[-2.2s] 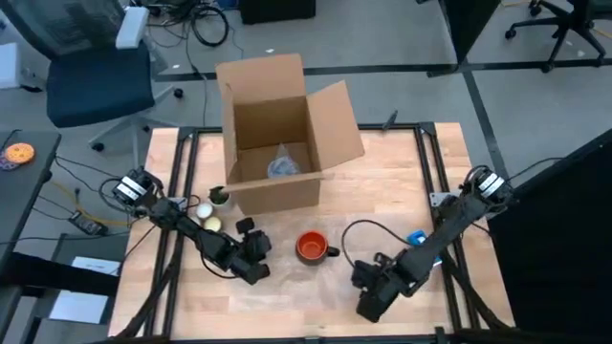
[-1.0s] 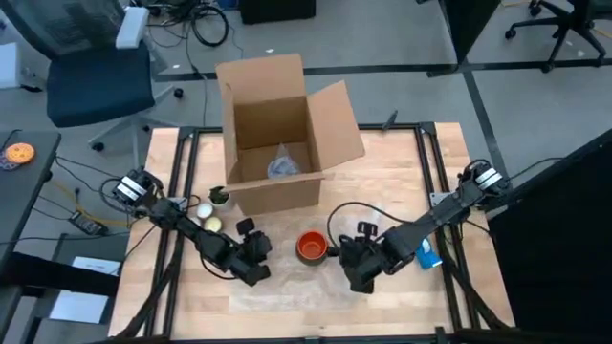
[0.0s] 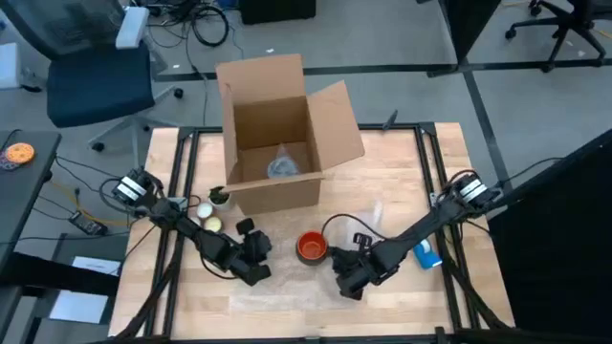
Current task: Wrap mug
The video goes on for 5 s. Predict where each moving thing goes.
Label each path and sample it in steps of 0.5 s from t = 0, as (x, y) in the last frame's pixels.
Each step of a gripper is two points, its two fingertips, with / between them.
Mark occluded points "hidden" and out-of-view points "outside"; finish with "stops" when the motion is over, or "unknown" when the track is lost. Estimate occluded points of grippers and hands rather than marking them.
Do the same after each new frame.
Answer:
clear bubble wrap sheet: (304, 259) (304, 259) (304, 259) (304, 259) (302, 258) (297, 257) (291, 256) stops
left gripper: (265, 251)/(263, 248) (265, 251)/(263, 248) (265, 251)/(263, 248) (266, 251)/(264, 248) (267, 251)/(265, 248) (268, 251)/(266, 248) (272, 252)/(270, 246) (284, 256)/(283, 247) (301, 258)/(300, 250) (308, 255)/(307, 245) (308, 253)/(307, 244)
right gripper: (329, 252)/(331, 247) (339, 254)/(342, 247) (339, 255)/(340, 247) (334, 256)/(333, 248) (330, 253)/(328, 248) (318, 248)/(317, 244) (304, 243)/(304, 240) (304, 247)/(304, 244) (303, 249)/(303, 246) (304, 247)/(304, 242) (318, 236)/(319, 221)

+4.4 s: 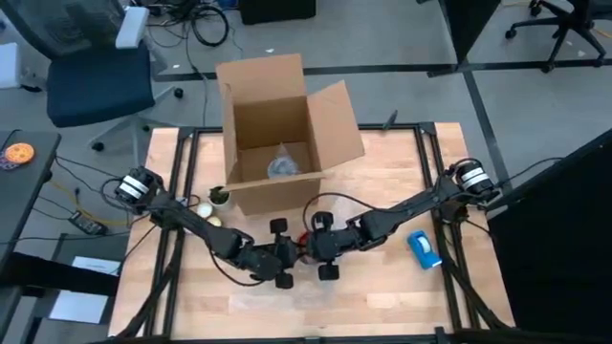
left gripper: (308, 255)/(307, 246) (308, 253)/(307, 244) (308, 251)/(307, 243) (307, 251)/(306, 243) (307, 251)/(306, 243) (307, 253)/(306, 244) (298, 253)/(296, 245) (301, 254)/(294, 244) (318, 256)/(301, 243) (327, 261)/(310, 244) (332, 268)/(320, 247)
right gripper: (301, 249)/(301, 247) (316, 238)/(316, 226) (330, 227)/(331, 204) (324, 240)/(323, 225) (315, 247)/(313, 236) (307, 248)/(305, 239) (310, 249)/(307, 242) (318, 251)/(317, 245) (327, 252)/(326, 247) stops

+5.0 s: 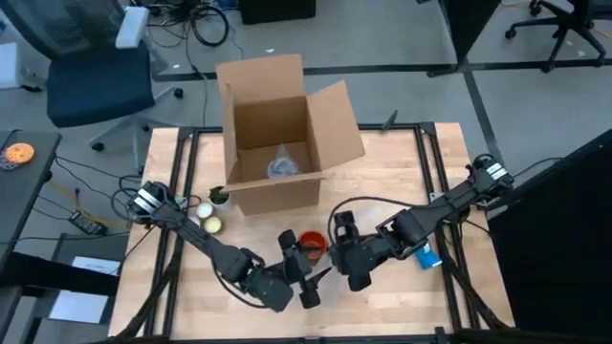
left gripper: (332, 268)/(320, 247) (328, 263)/(322, 254) (326, 261)/(324, 258) (329, 262)/(328, 259) (332, 263)/(331, 260) (335, 265)/(333, 262) (332, 257)/(330, 254) (321, 244)/(319, 241) (315, 240)/(313, 237) stops
right gripper: (328, 252)/(328, 248) (332, 260)/(331, 255) (335, 263)/(334, 257) (340, 258)/(338, 251) (344, 254)/(341, 246) (347, 252)/(343, 243) (348, 250)/(344, 242) (351, 239)/(348, 232) (355, 218)/(354, 214) (355, 203)/(354, 199) (349, 194)/(347, 190)

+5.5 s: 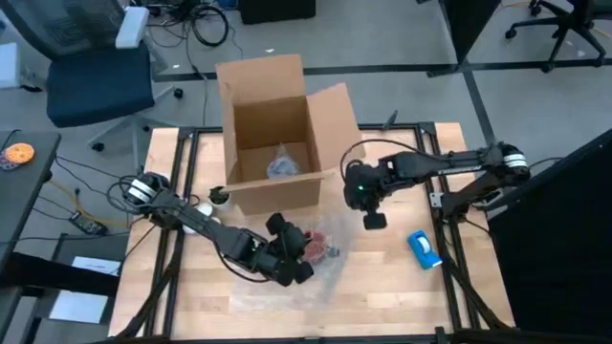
left gripper: (312, 241)/(310, 238) (314, 243)/(313, 241) (322, 251)/(321, 248) (326, 256)/(325, 253) (327, 260)/(326, 257) (328, 264)/(327, 261) (330, 272)/(329, 269) (331, 280)/(330, 277) (331, 281)/(330, 278) (330, 277)/(329, 274) (323, 271)/(323, 268)
right gripper: (351, 204)/(349, 200) (363, 216)/(360, 212) (359, 202)/(357, 199) (352, 193)/(350, 190) (350, 194)/(348, 191) (349, 194)/(347, 191) (347, 198)/(345, 195) (344, 201)/(343, 198) (342, 202)/(341, 199) stops

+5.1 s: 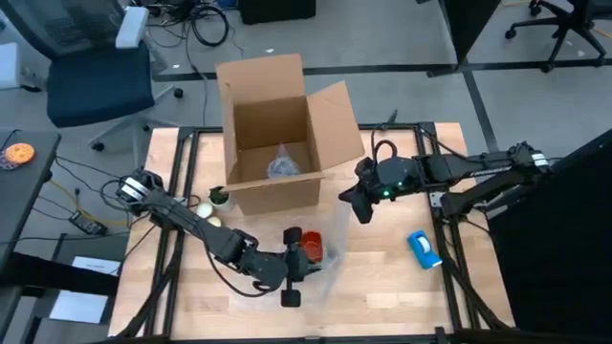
clear bubble wrap sheet: (290, 258) (293, 259) (296, 259) (300, 260) (304, 260) stops
left gripper: (321, 269)/(321, 267) (334, 275)/(334, 272) (347, 280)/(347, 278) (356, 282)/(356, 279) stops
right gripper: (339, 199)/(338, 196) (337, 210)/(335, 207) (334, 221)/(332, 218) (343, 227)/(340, 222) (358, 230)/(354, 222) (357, 239)/(353, 231) (352, 249)/(347, 243) (352, 238)/(349, 232) (362, 232)/(358, 226) (378, 232)/(375, 225) (387, 259)/(387, 249)

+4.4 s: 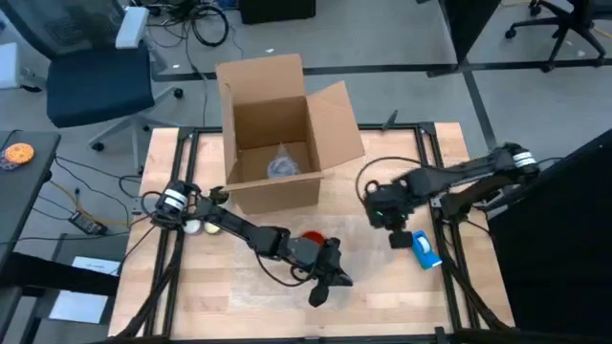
clear bubble wrap sheet: (308, 261) (308, 261) (308, 261) (308, 261) (308, 261) (308, 261) (308, 261) (308, 261) (304, 260) (297, 259) (292, 257)
left gripper: (353, 285)/(353, 282) (353, 285)/(353, 282) (354, 285)/(354, 282) (353, 287)/(353, 284) (353, 288)/(353, 285) (354, 288)/(354, 285) (353, 290)/(353, 287) (353, 293)/(353, 290) (351, 294)/(351, 291) (336, 284)/(336, 281) (321, 269)/(321, 266)
right gripper: (377, 226)/(373, 221) (385, 254)/(385, 244) (394, 281)/(397, 268) (390, 270)/(394, 257) (388, 271)/(393, 257) (388, 280)/(393, 264) (392, 262)/(394, 250) (397, 238)/(396, 230) (378, 224)/(376, 218) (350, 223)/(349, 218) (341, 226)/(341, 222)

